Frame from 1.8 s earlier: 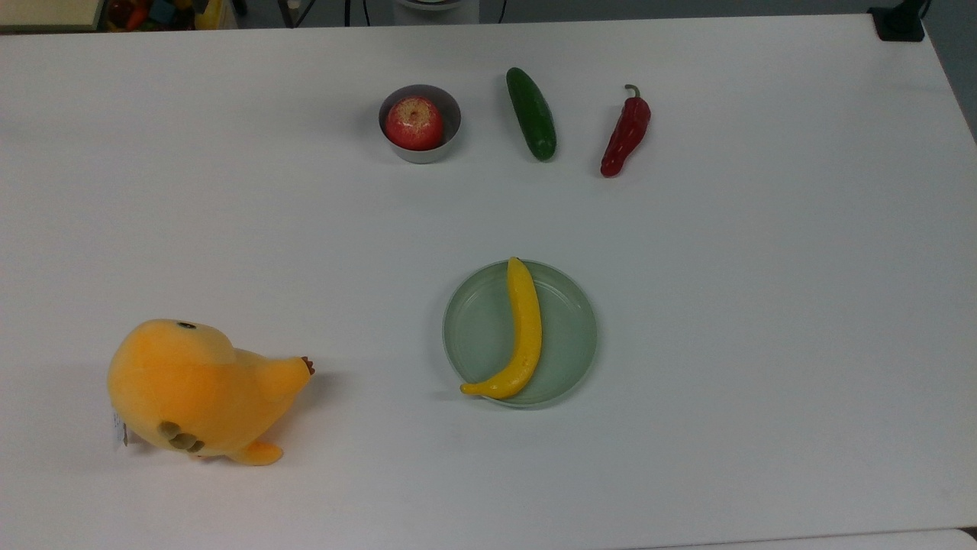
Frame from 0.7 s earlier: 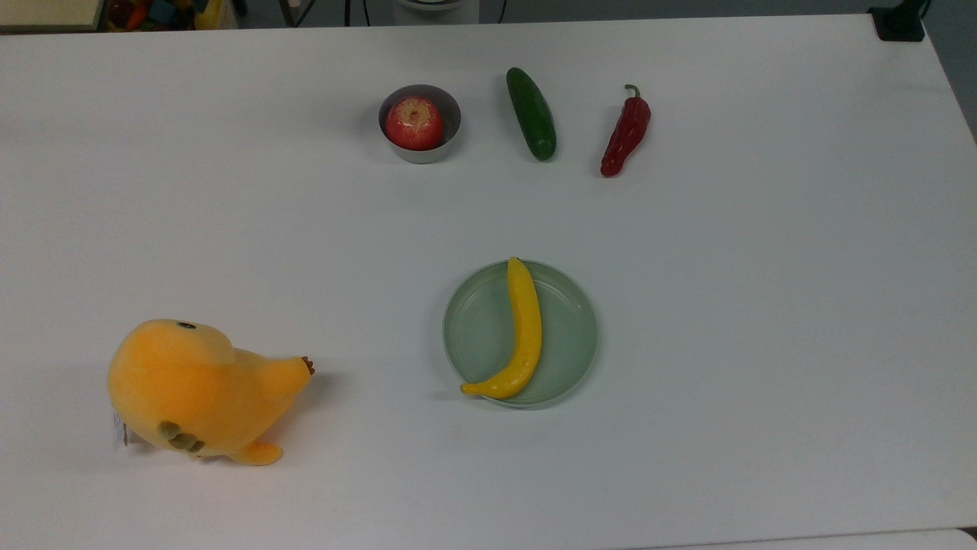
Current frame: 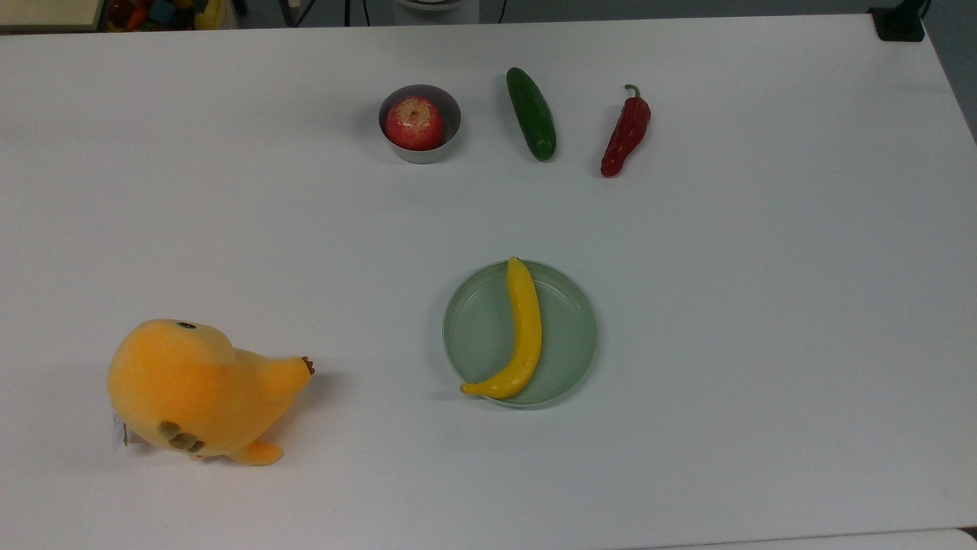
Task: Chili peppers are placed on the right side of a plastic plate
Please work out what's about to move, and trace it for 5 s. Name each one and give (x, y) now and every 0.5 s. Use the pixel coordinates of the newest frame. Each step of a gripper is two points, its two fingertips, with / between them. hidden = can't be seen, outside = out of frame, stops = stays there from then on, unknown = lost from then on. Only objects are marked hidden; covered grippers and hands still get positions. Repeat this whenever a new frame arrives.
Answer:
gripper: (207, 12)/(288, 23) (210, 16)/(291, 26) (212, 24)/(294, 35) (322, 35)/(406, 45) (462, 31)/(541, 36) (546, 47)/(615, 51) (577, 74)/(643, 79) (600, 99)/(662, 104) (603, 120)/(663, 125) (603, 128)/(662, 134) (615, 140)/(647, 143)

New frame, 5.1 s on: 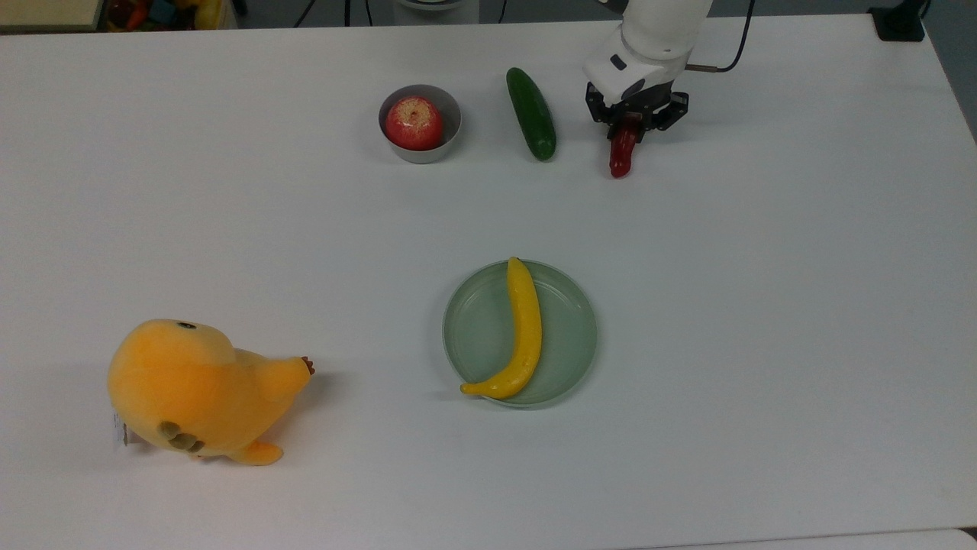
red chili pepper: (626, 134) (627, 131) (637, 98) (635, 75) (532, 104) (410, 118) (372, 187) (362, 268) (356, 316) (360, 338) (361, 341)
gripper: (618, 141)/(644, 143) (619, 141)/(644, 144) (622, 105)/(649, 109) (618, 72)/(648, 74) (526, 100)/(558, 100) (391, 119)/(424, 118) (346, 184)/(380, 182) (350, 281)/(382, 281) (346, 338)/(377, 338) (342, 356)/(377, 356) (321, 350)/(394, 351)

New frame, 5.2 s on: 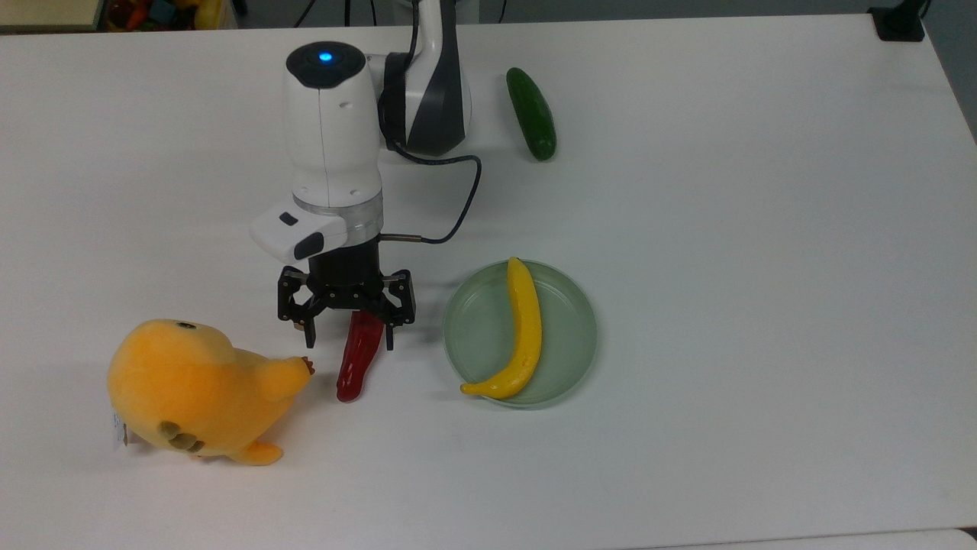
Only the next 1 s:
gripper: (318, 350)/(391, 351) (306, 305)/(386, 307) (301, 192)/(385, 194)

